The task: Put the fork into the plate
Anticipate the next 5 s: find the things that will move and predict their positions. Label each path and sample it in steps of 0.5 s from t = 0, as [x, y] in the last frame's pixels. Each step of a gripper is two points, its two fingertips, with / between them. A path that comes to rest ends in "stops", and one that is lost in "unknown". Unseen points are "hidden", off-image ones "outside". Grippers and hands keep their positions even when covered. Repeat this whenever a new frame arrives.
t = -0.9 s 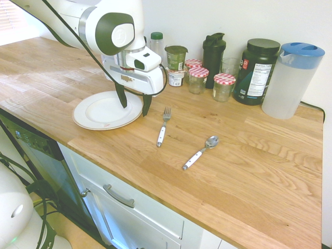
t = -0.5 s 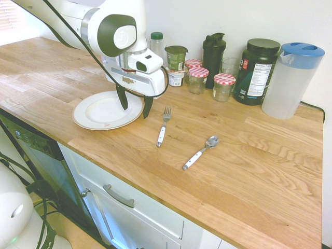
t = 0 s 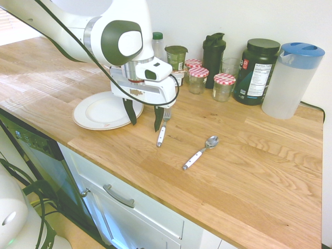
fork with white handle: [163, 128] [163, 128] [163, 128] [163, 128] [163, 128] [164, 128] [166, 129] [167, 128] [157, 115] [137, 96] [126, 91]
gripper: [158, 128]/[137, 122] [168, 124]/[144, 117] [175, 127]/[152, 120] [176, 133]/[154, 126] [177, 135]/[154, 129] [174, 134]/[158, 130] [170, 133]/[163, 132] [167, 131]/[164, 130] [157, 119]/[155, 119] [134, 98]/[132, 97] [125, 92]/[123, 92]

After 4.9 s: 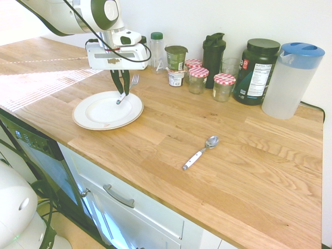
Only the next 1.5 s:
fork with white handle: [127, 89] [122, 98] [124, 101] [125, 103]
gripper: [126, 92]/[124, 92] [122, 101]/[120, 101] [123, 105]/[121, 105] [125, 106]/[123, 106]

